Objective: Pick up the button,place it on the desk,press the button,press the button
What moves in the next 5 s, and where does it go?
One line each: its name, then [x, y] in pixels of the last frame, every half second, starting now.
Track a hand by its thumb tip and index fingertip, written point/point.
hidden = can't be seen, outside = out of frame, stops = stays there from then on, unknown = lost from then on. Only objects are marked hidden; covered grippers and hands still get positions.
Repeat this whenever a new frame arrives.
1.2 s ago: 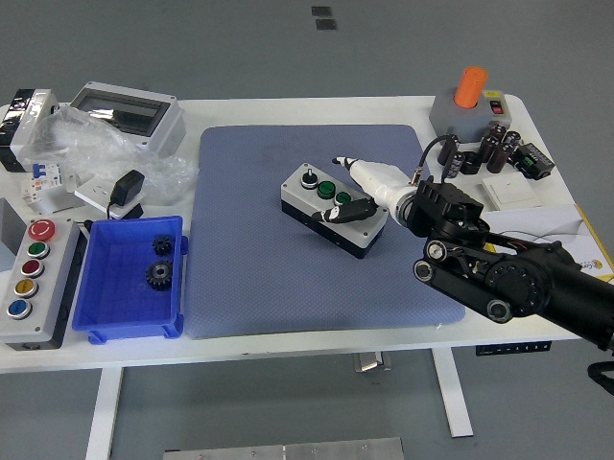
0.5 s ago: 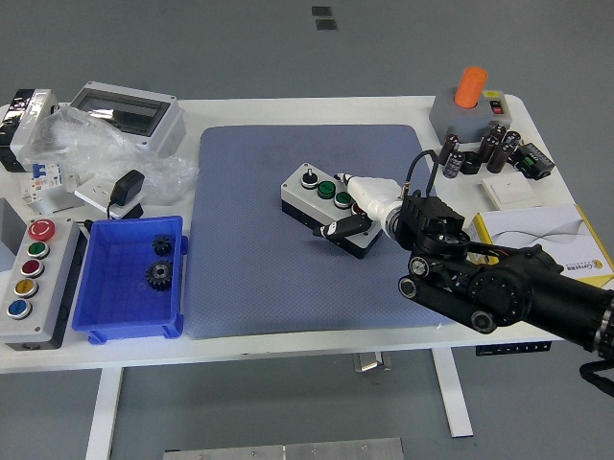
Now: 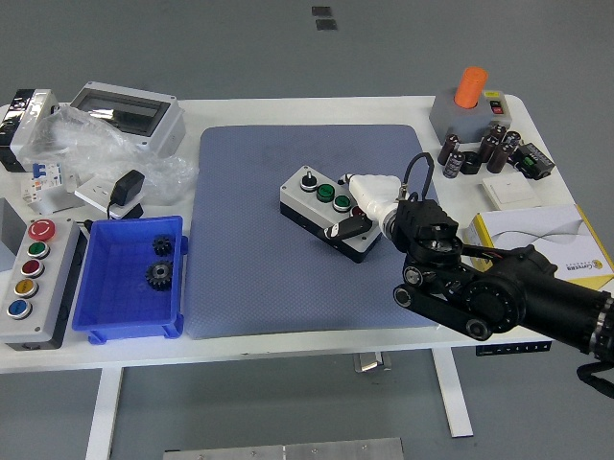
grey four-button control box: [332, 213] [324, 218] [304, 227] [289, 237] [304, 246] stops
white five-fingered robot hand: [319, 235]/[339, 182] [313, 237]/[330, 187] [300, 248]/[303, 195] [292, 261]/[282, 205] [305, 271]/[297, 215] [304, 273]/[293, 215] [312, 276]/[289, 210] [328, 265]/[302, 192] [361, 255]/[344, 177] [380, 262]/[362, 207] [352, 257]/[326, 224]

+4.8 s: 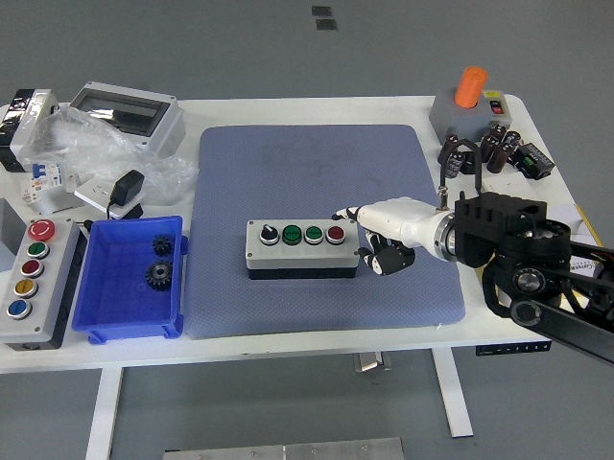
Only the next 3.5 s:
white five-fingered robot hand: [357, 252]/[332, 218] [347, 261]/[320, 230] [350, 259]/[325, 228] [357, 261]/[332, 229] [361, 267]/[337, 230] [330, 234]/[303, 191] [292, 206]/[271, 144] [278, 248]/[262, 171]

